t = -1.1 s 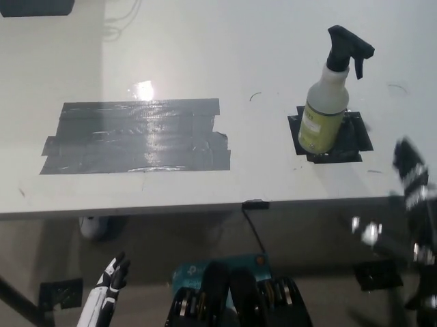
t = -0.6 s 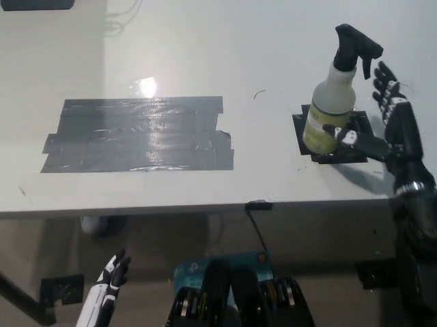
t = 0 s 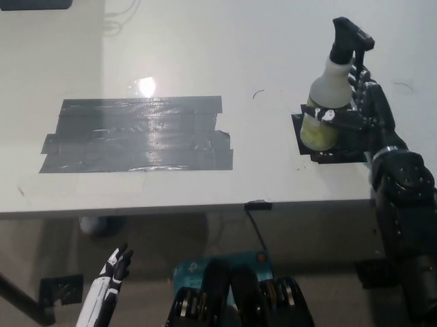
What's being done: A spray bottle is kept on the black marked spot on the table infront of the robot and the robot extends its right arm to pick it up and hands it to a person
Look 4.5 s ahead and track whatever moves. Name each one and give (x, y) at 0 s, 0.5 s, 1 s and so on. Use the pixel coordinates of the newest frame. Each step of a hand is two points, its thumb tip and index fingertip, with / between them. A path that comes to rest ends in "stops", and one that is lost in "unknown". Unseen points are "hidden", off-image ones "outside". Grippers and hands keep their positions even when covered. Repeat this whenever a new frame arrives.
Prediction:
spray bottle with green label: (332, 92) (330, 93) (336, 96) (335, 95) (285, 82) (252, 94) (251, 89) (186, 3) hidden hidden
left robot hand: (126, 244)/(132, 251) (126, 240)/(132, 248) (126, 243)/(132, 251) (126, 246)/(132, 253) (126, 245)/(133, 253) (127, 244)/(133, 251) (130, 243)/(135, 250) (133, 234)/(139, 242) (133, 231)/(139, 238) (130, 236)/(136, 243)
right robot hand: (304, 109)/(356, 57) (299, 123)/(345, 93) (304, 122)/(346, 106) (301, 122)/(345, 108) (251, 113)/(296, 100) (224, 120)/(264, 107) (226, 110)/(268, 96) (211, 97)/(240, 41) (276, 127)/(313, 39) (324, 264)/(362, 188)
human hand: outside outside outside outside outside (218, 9)/(241, 44) (246, 18)/(231, 32) outside outside outside

